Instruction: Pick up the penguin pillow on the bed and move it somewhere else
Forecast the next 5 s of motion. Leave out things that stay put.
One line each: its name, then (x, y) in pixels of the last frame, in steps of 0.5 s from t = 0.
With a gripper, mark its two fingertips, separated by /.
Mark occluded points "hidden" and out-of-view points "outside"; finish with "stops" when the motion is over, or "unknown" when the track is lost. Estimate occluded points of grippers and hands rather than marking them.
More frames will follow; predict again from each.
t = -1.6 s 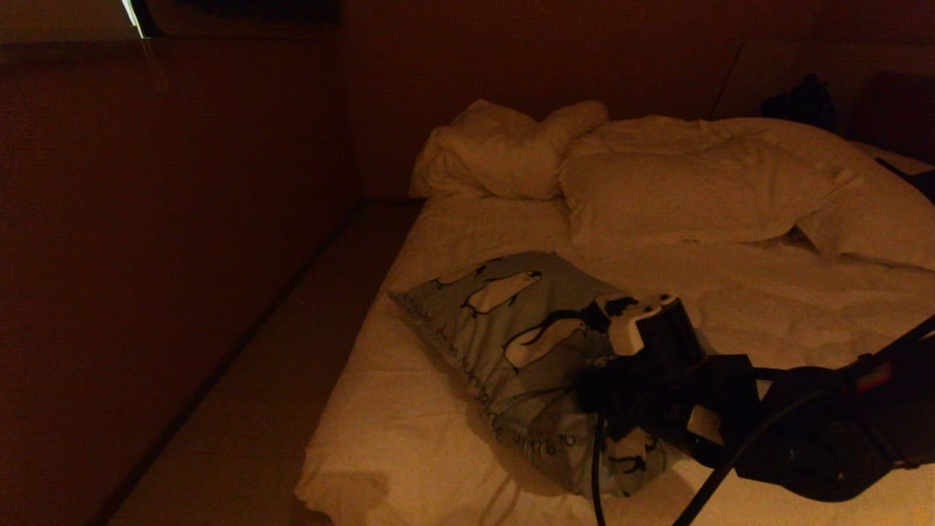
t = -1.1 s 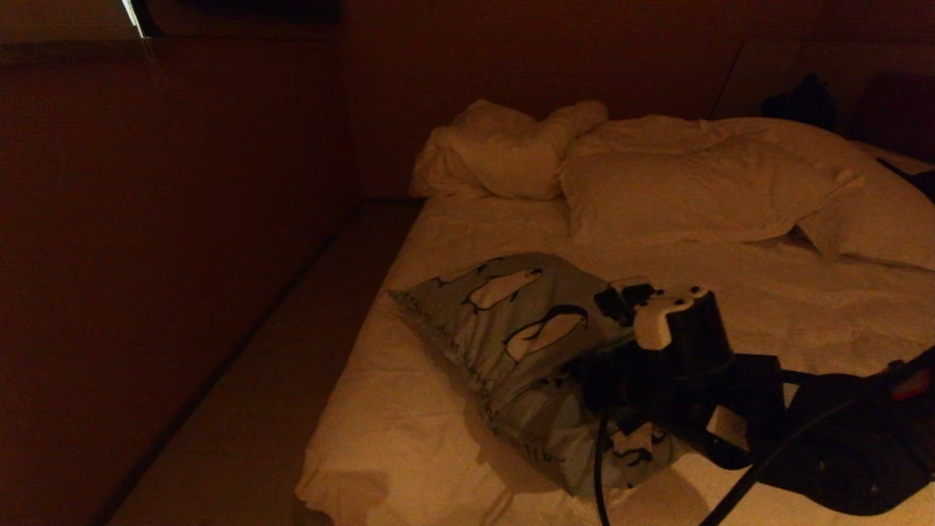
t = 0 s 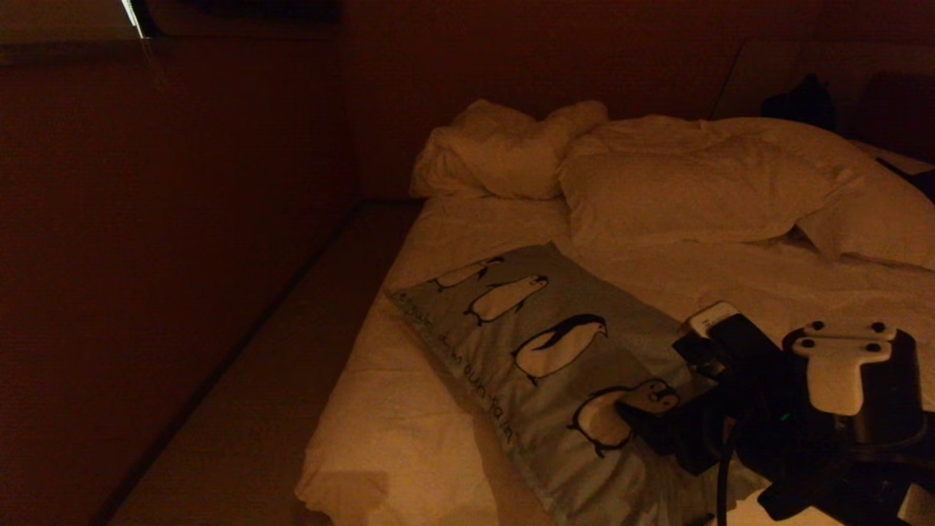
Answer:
robot's right gripper: (613, 402)/(680, 360) (616, 363)/(691, 323) (628, 225)/(719, 203) (657, 221)/(748, 204) (680, 217)/(735, 207) (713, 204)/(713, 204) (816, 161)/(816, 161) outside outside stops

